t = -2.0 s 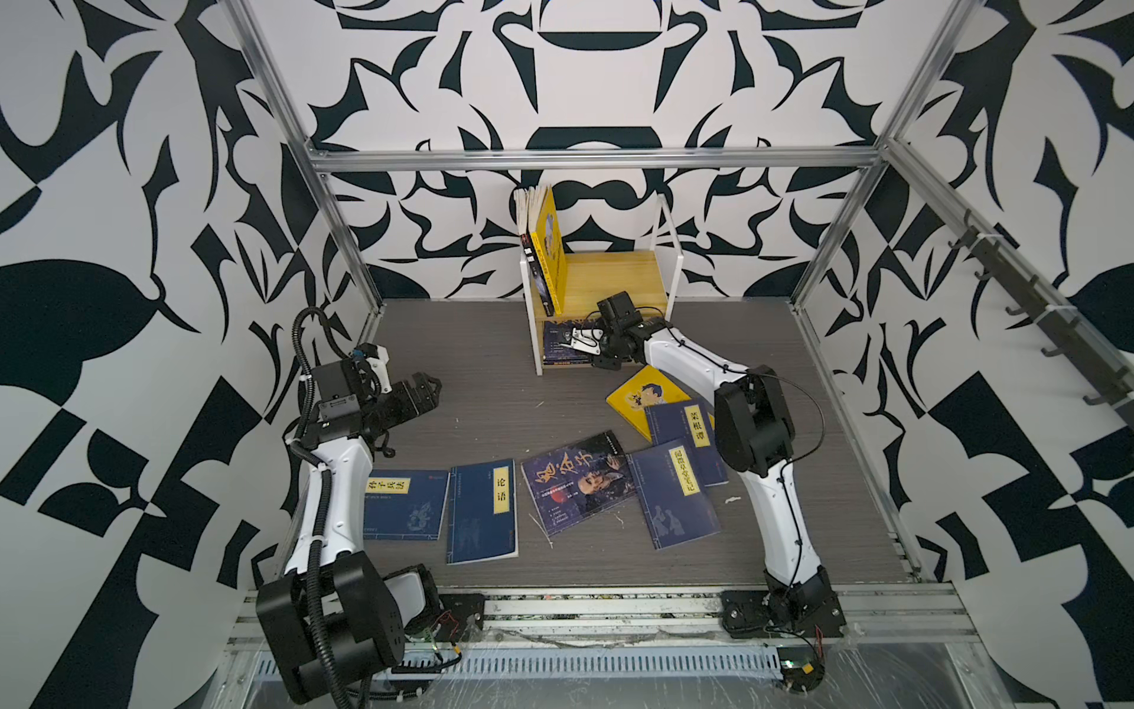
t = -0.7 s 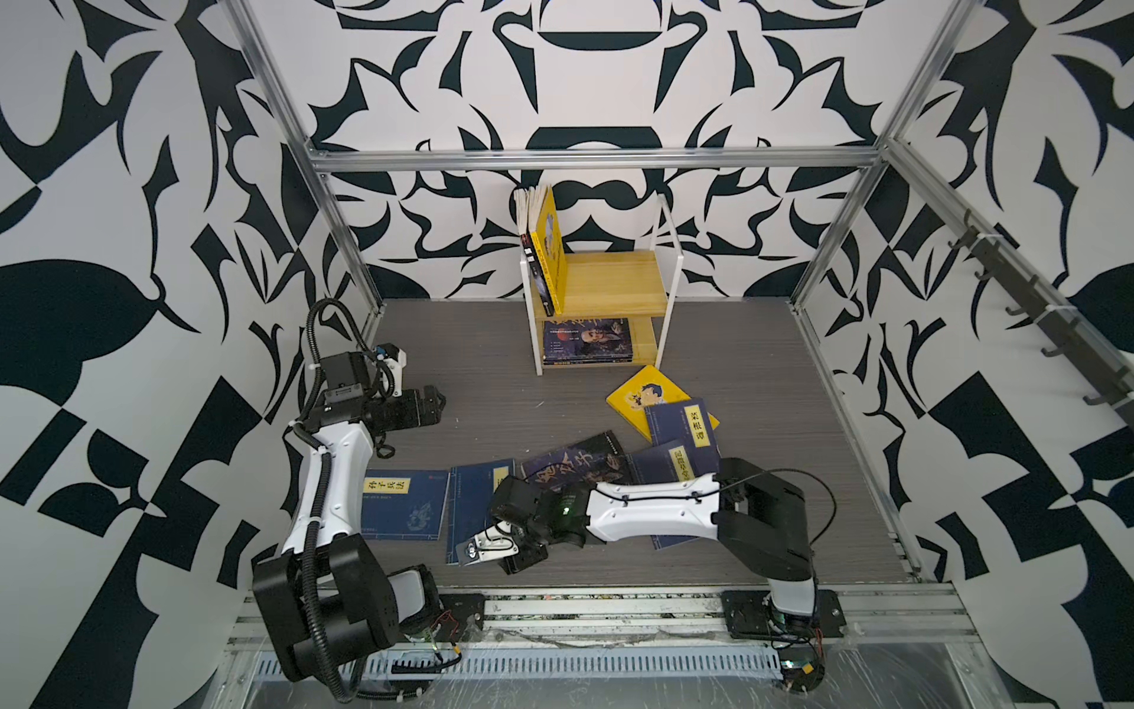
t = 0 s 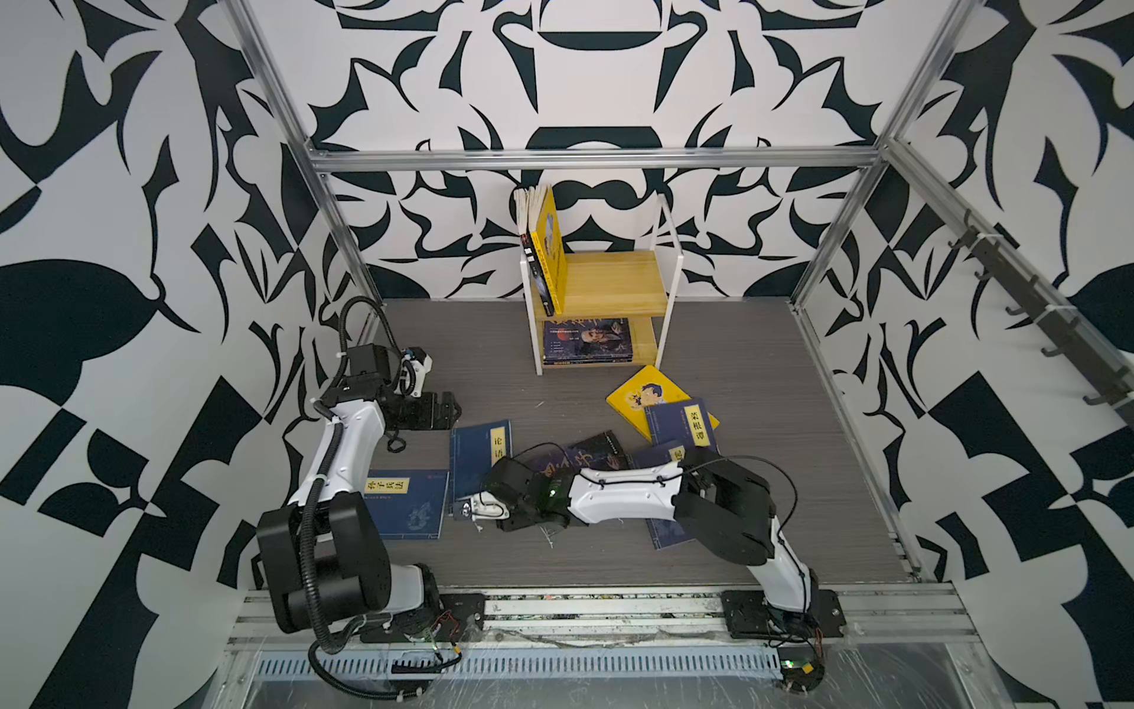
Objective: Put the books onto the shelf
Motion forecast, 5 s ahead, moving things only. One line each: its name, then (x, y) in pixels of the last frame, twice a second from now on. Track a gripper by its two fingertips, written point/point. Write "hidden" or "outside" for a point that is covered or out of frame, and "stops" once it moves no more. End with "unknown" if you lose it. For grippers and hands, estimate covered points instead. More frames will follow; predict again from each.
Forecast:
blue book with yellow label: (482, 468) (476, 427) (472, 418) (470, 421) (492, 419) (502, 422) (502, 427) (504, 425) (510, 423) (524, 410) (532, 403)
robot's left gripper: (417, 413)/(459, 412) (418, 407)/(460, 402) (438, 378)/(471, 377) (448, 392)/(477, 391) (451, 416)/(476, 413) (464, 433)/(485, 428) (451, 392)/(476, 388) (464, 407)/(477, 406) (470, 406)/(475, 406) (477, 404)/(480, 404) (461, 406)/(487, 408)
robot's right gripper: (500, 508)/(497, 482) (516, 431)/(522, 410) (502, 437)/(513, 419) (500, 446)/(508, 435) (533, 413)/(543, 403) (543, 424)/(553, 406) (521, 444)/(525, 415) (508, 468)/(509, 438) (506, 447)/(504, 422) (507, 421)/(505, 412) (515, 416)/(515, 414)

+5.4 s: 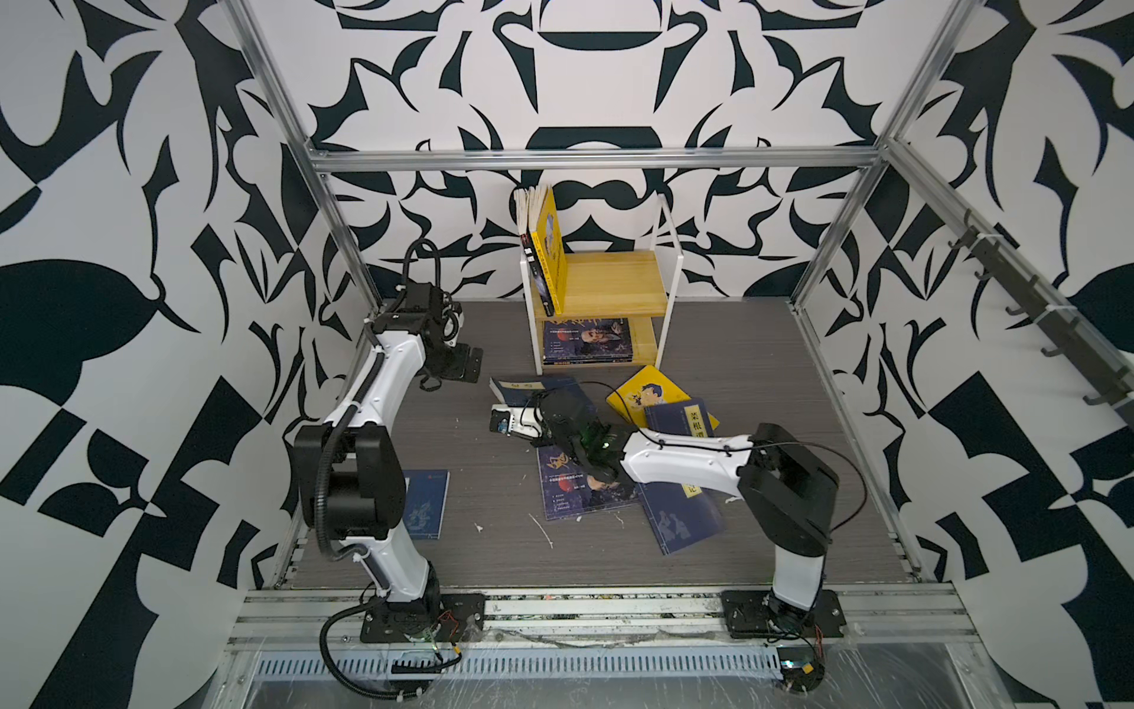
blue book with yellow label: (539, 397) (540, 379) (572, 330) (579, 293) (585, 256) (581, 250) (571, 253) (565, 255) stops
robot's left gripper: (435, 368)/(479, 373) (426, 359)/(473, 366) (419, 399)/(466, 396) stops
robot's right gripper: (528, 398)/(528, 396) (548, 378)/(549, 376) (580, 346)/(581, 345) (594, 275)/(596, 275) (591, 252)/(593, 252) (582, 249)/(584, 249) (567, 254)/(575, 253) (555, 274)/(571, 271) (548, 297)/(566, 289) (591, 308)/(594, 307) (592, 280)/(592, 280)

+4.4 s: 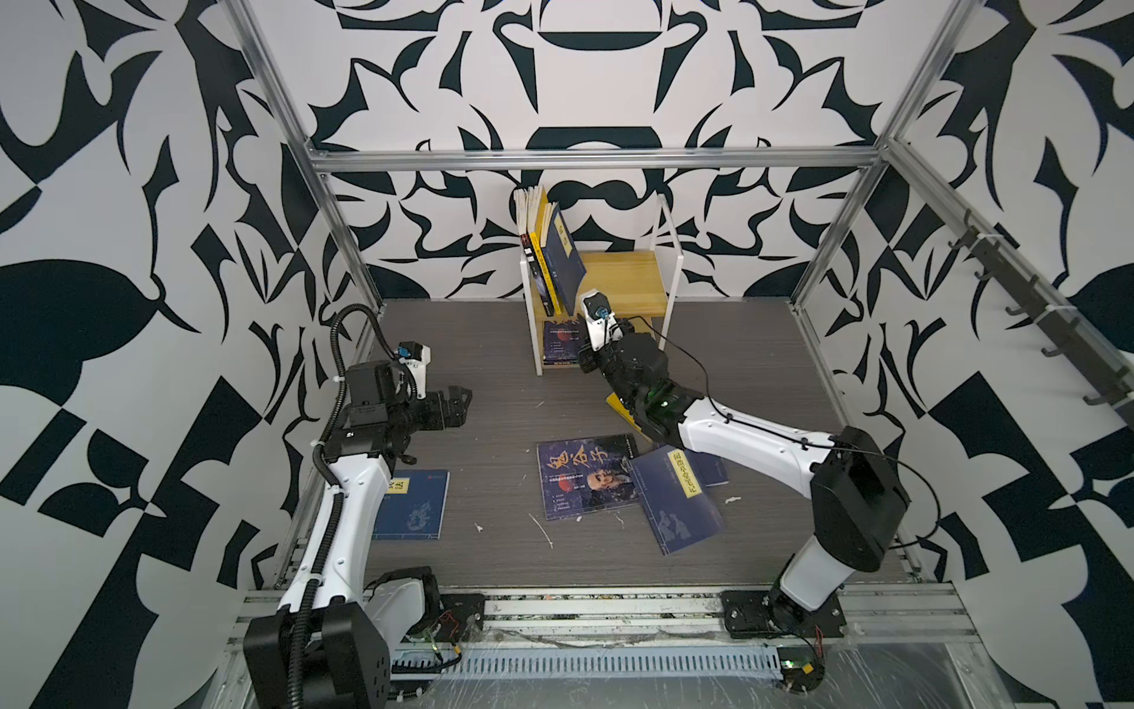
blue book with yellow label: (399, 505) (399, 505) (399, 505) (399, 505) (399, 505) (399, 505) (399, 505) (399, 505) (399, 505) (418, 487) (448, 464)
robot's left gripper: (425, 395)/(469, 393) (420, 396)/(464, 393) (420, 396)/(464, 393) (418, 396)/(462, 392) (407, 400)/(453, 395) (370, 396)/(422, 398) (327, 467)/(378, 481) (316, 520)/(355, 545) (326, 524)/(357, 549) (361, 501)/(384, 523) (396, 473)/(418, 494)
robot's right gripper: (580, 314)/(588, 310) (594, 280)/(595, 280) (581, 280)/(581, 280) (575, 279)/(575, 279) (581, 285)/(582, 284) (603, 310)/(621, 301) (544, 396)/(563, 376) (502, 455)/(515, 423) (480, 494)/(488, 462) (477, 490)/(490, 464) (474, 473)/(492, 460)

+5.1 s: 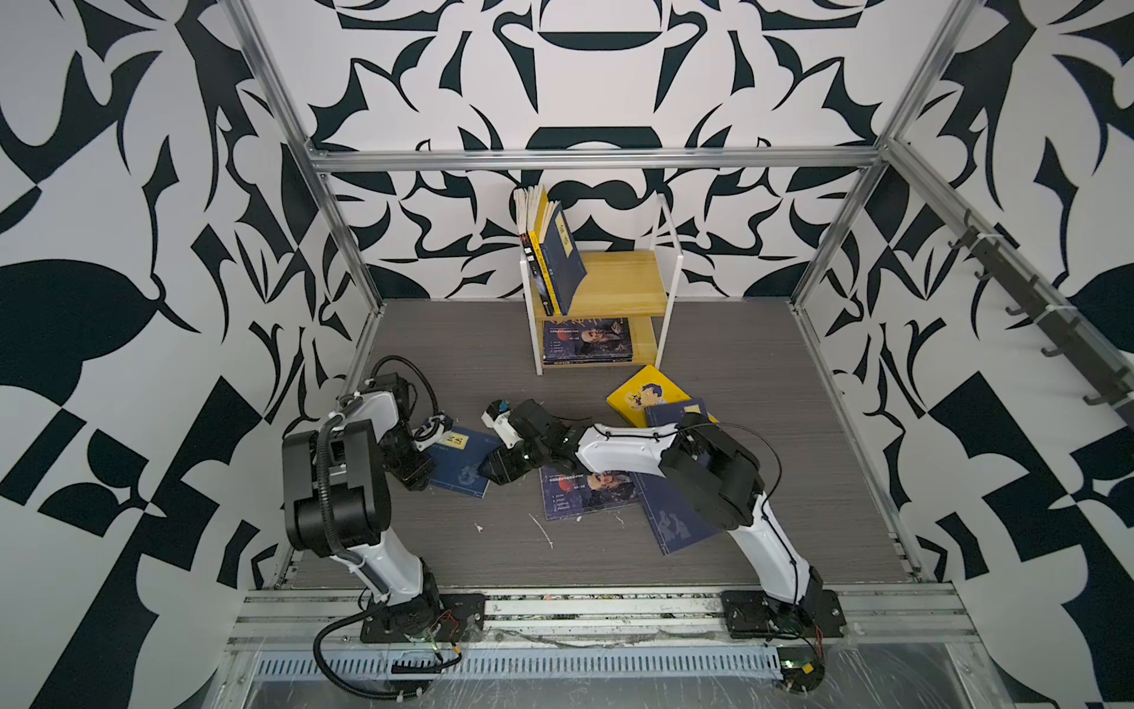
blue book with yellow label: (454, 459) (475, 444) (488, 435) (487, 436) (486, 436) (489, 432) (494, 414) (494, 404) stops
robot's left gripper: (402, 468)/(424, 488) (426, 465)/(450, 484) (434, 433)/(468, 451) (430, 412)/(463, 415) (437, 418)/(454, 418) (445, 419)/(448, 419) (447, 418)/(448, 418) (447, 407)/(448, 407) (446, 403)/(448, 403) (443, 378)/(458, 380) (468, 380)/(484, 383)
robot's right gripper: (480, 470)/(497, 460) (499, 439)/(516, 435) (518, 408)/(536, 402) (509, 460)/(521, 433) (507, 473)/(511, 444) (503, 464)/(504, 436) (496, 443)/(493, 420) (490, 434)/(487, 417) (490, 426)/(488, 412) (514, 419)/(513, 401) (520, 422)/(518, 402)

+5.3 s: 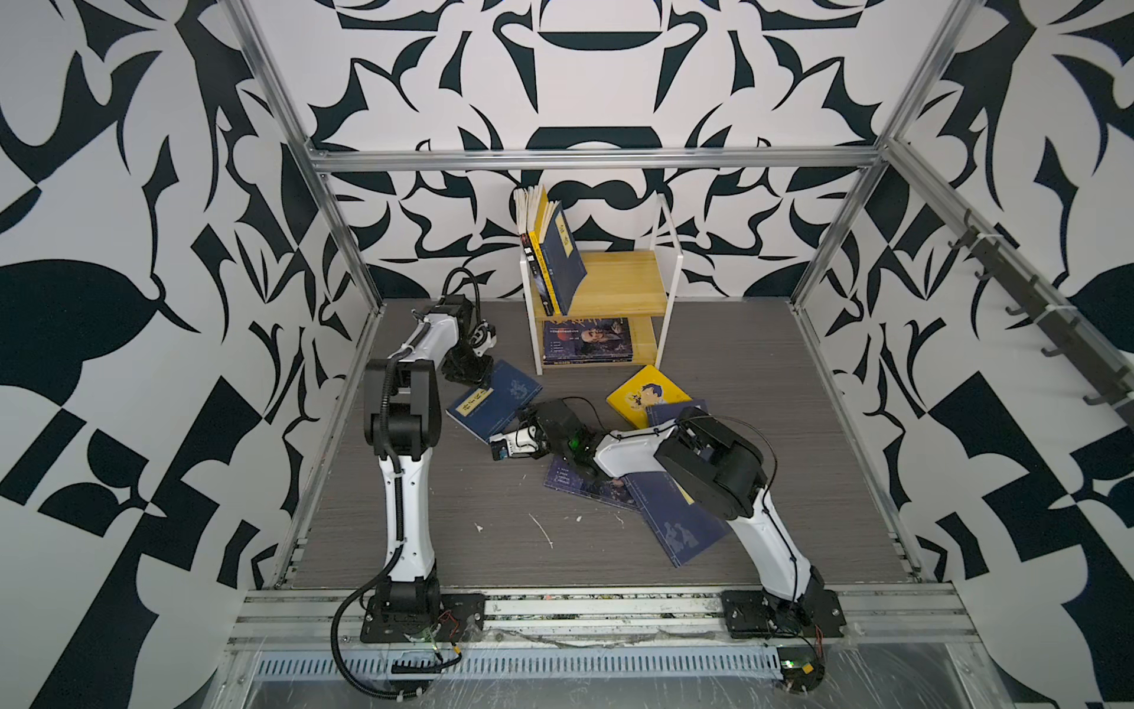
blue book with yellow label: (494, 401) (496, 407) (491, 412) (485, 419) (485, 438) (478, 491) (478, 491) (478, 491) (481, 489) stops
robot's left gripper: (472, 384)/(488, 388) (480, 395)/(492, 400) (480, 394)/(484, 396) (480, 398)/(484, 400) (488, 426)/(491, 427) (487, 445)/(490, 446) (445, 425)/(466, 428) (425, 457)/(458, 444) (420, 470)/(452, 449) (429, 478)/(455, 454) (441, 475)/(460, 458)
robot's right gripper: (519, 427)/(516, 408) (518, 429)/(513, 407) (503, 434)/(497, 414) (490, 432)/(484, 411) (477, 403)/(475, 382) (502, 403)/(500, 379) (510, 453)/(514, 421) (508, 467)/(529, 455) (515, 466)/(535, 468) (508, 469)/(528, 473) (511, 456)/(527, 461)

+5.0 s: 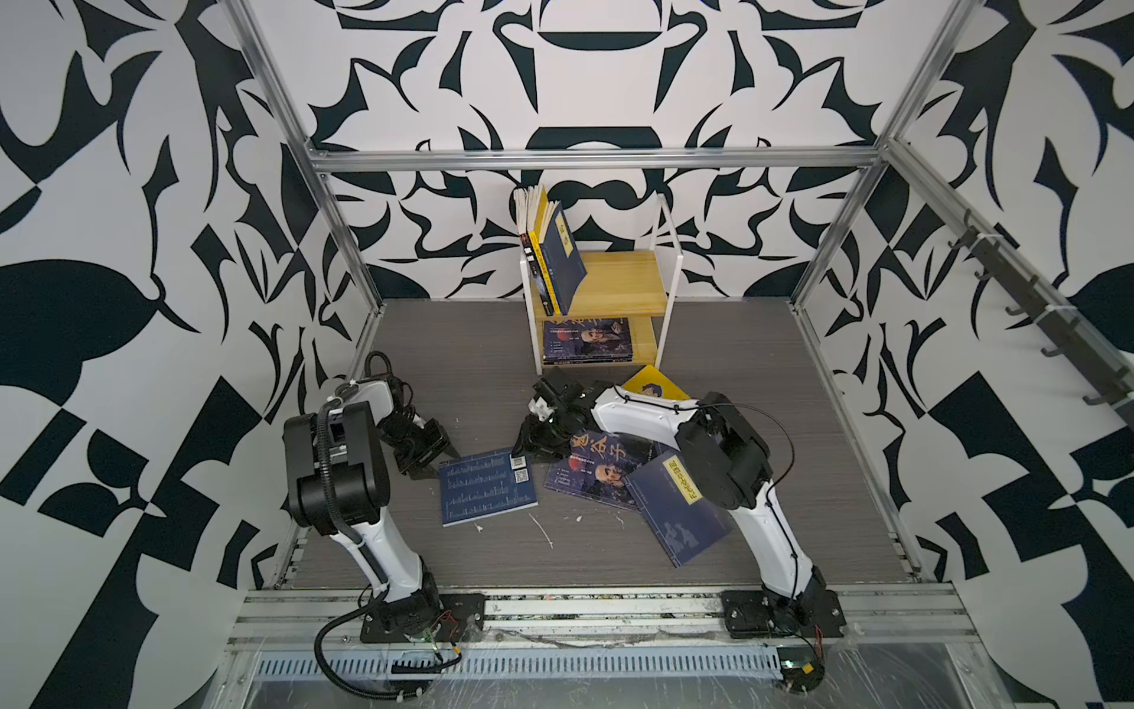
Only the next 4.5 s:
blue book with yellow label: (487, 486) (489, 481) (488, 476) (492, 440) (501, 382) (509, 361) (512, 356) (519, 369) (535, 402) (551, 413)
robot's left gripper: (441, 475)/(461, 458) (444, 473)/(460, 457) (443, 472)/(458, 458) (411, 431)/(438, 404) (418, 333)/(438, 317) (465, 332)/(474, 328) (485, 348)/(486, 347) (487, 336)/(489, 338) (526, 388)/(527, 393) (537, 395)/(537, 401)
robot's right gripper: (511, 457)/(527, 462) (506, 439)/(518, 445) (514, 444)/(514, 445) (521, 421)/(522, 421) (550, 344)/(550, 344) (556, 338)/(557, 338) (561, 332)/(561, 332) (599, 360)/(609, 350) (595, 388)/(603, 365) (567, 395)/(571, 375)

